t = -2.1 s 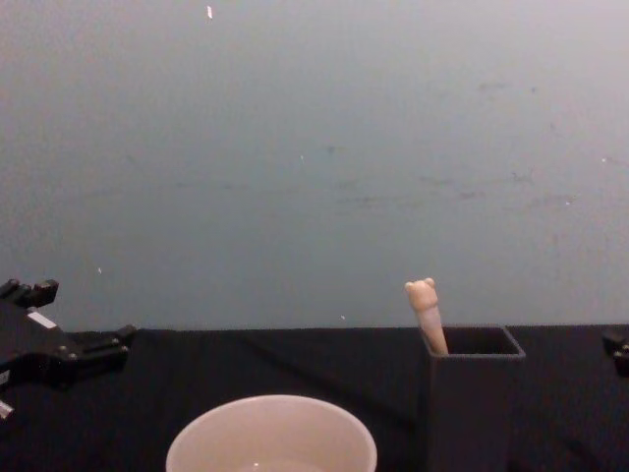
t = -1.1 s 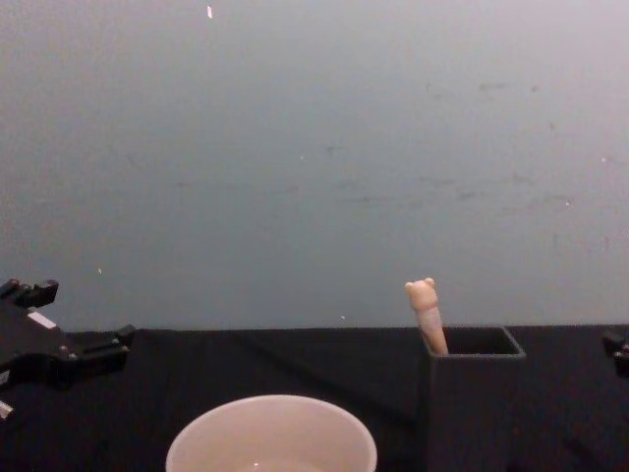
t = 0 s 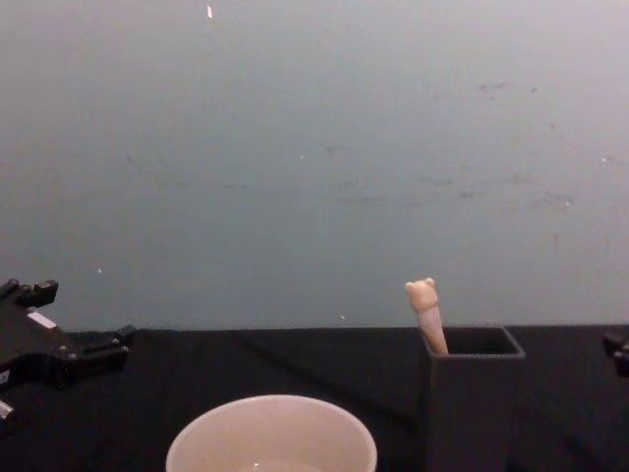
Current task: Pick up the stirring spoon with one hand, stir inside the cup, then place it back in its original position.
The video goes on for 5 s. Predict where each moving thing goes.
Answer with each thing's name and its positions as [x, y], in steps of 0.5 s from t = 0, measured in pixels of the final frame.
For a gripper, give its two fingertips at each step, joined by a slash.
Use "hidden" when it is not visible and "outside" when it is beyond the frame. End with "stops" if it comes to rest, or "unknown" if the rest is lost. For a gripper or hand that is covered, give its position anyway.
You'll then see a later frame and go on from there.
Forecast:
metal spoon with bear-shaped handle: [448, 374] [448, 374] [448, 374] [448, 374] [448, 374] [448, 374] [448, 374] [448, 374] [449, 373] [452, 371] [462, 303]
robot's right gripper: [614, 341]/outside [613, 338]/outside [582, 284]/outside [518, 295]/[576, 256] [445, 338]/[501, 290] [408, 332]/[466, 290] [397, 327]/[456, 290] [400, 325]/[454, 290] [413, 316]/[442, 298] [425, 311]/[437, 303] [432, 277]/[445, 271]

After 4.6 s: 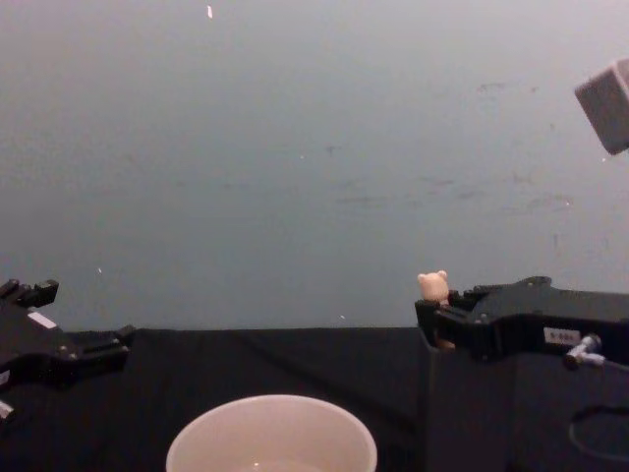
metal spoon with bear-shaped handle: [452, 371] [465, 286] [477, 201] [419, 178] [324, 260] [291, 347] [301, 364] [311, 380] [310, 396] [291, 413] [268, 409]
robot's right gripper: [425, 311]/[437, 303] [438, 259]/[450, 253] [476, 125]/[489, 122] [430, 78]/[444, 77] [322, 165]/[336, 161] [280, 271]/[294, 264] [265, 320]/[279, 312] [283, 319]/[297, 312] [316, 315]/[329, 308] [301, 336]/[315, 328] [249, 338]/[265, 330]

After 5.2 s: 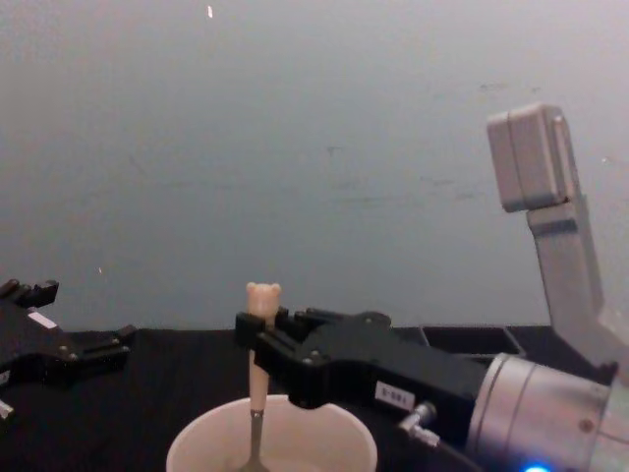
metal spoon with bear-shaped handle: [258, 402] [293, 386] [287, 397] [281, 409] [256, 411] [253, 390] [268, 385] [280, 397] [287, 404] [272, 389] [264, 372]
robot's right gripper: [246, 328]/[262, 320] [280, 312]/[294, 306] [318, 308]/[332, 302] [299, 326]/[314, 319] [241, 332]/[257, 325] [235, 311]/[251, 304] [282, 303]/[296, 296] [311, 307]/[325, 301] [273, 326]/[288, 318] [236, 319]/[252, 312] [260, 301]/[276, 295]

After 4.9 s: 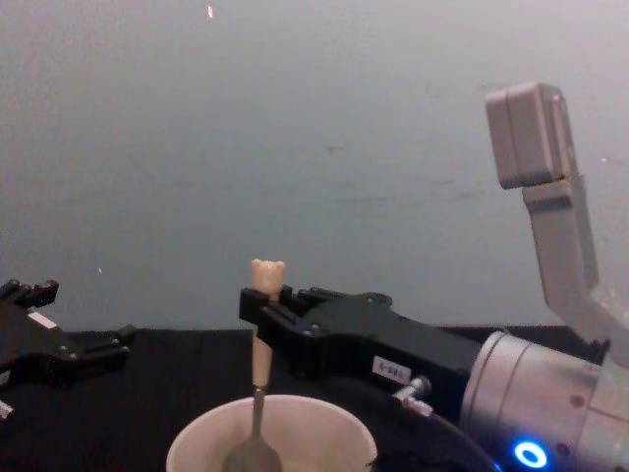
metal spoon with bear-shaped handle: [260, 377] [277, 354] [303, 311] [369, 198] [448, 171] [488, 199] [482, 253] [467, 310] [458, 353] [459, 373] [459, 377]
robot's right gripper: [253, 301]/[268, 295] [278, 301]/[293, 295] [296, 227]/[311, 223] [380, 104]/[393, 104] [463, 76]/[474, 77] [505, 113]/[515, 113] [487, 166]/[497, 165] [468, 235]/[477, 231] [453, 281]/[462, 277] [450, 306]/[459, 301] [449, 308]/[460, 302]

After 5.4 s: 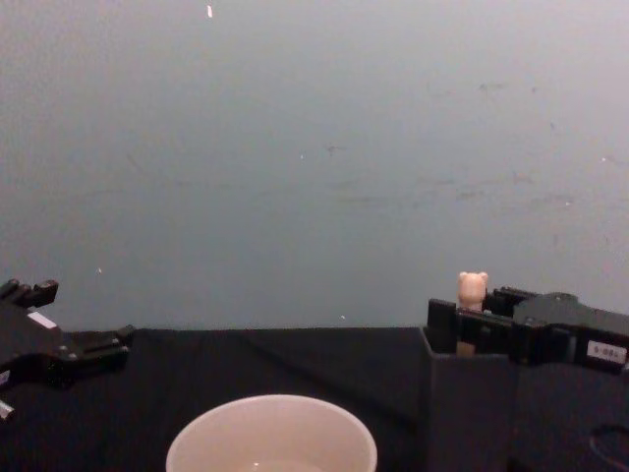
metal spoon with bear-shaped handle: [463, 377] [464, 377] [468, 377] [483, 377] [485, 377] [481, 375] [484, 376] stops
robot's right gripper: [437, 310]/[465, 295] [430, 316]/[476, 291] [449, 219]/[500, 208] [507, 211]/[576, 209] [510, 309]/[579, 301] [503, 326]/[573, 317] [509, 329]/[579, 319] [513, 344]/[584, 332] stops

